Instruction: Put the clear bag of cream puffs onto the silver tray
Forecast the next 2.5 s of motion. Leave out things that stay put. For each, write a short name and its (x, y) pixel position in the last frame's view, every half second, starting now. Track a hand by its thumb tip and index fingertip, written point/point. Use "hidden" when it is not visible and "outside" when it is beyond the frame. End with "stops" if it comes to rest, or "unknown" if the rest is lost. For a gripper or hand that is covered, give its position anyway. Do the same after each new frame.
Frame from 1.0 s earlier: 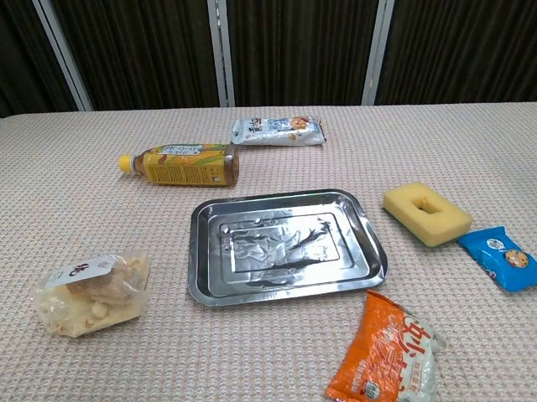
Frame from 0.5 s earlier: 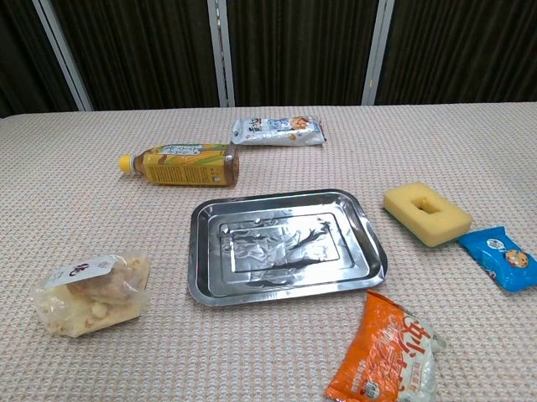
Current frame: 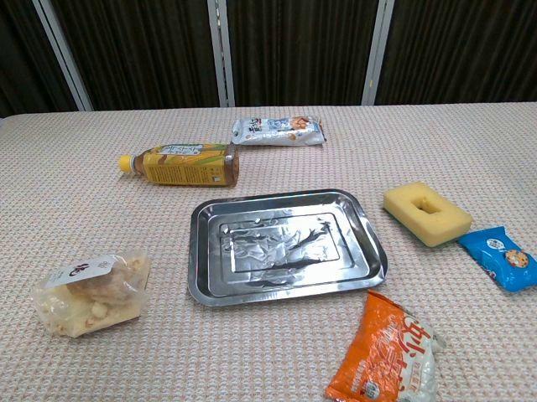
clear bag of cream puffs: (92, 293) (92, 293) (96, 287) (106, 271) (142, 221) (232, 242)
robot hand with orange fingertips: outside (2, 315)/(80, 210) (61, 322)/(121, 234) (105, 295)/(138, 236) (149, 243)/(172, 189) (217, 257)/(255, 164)

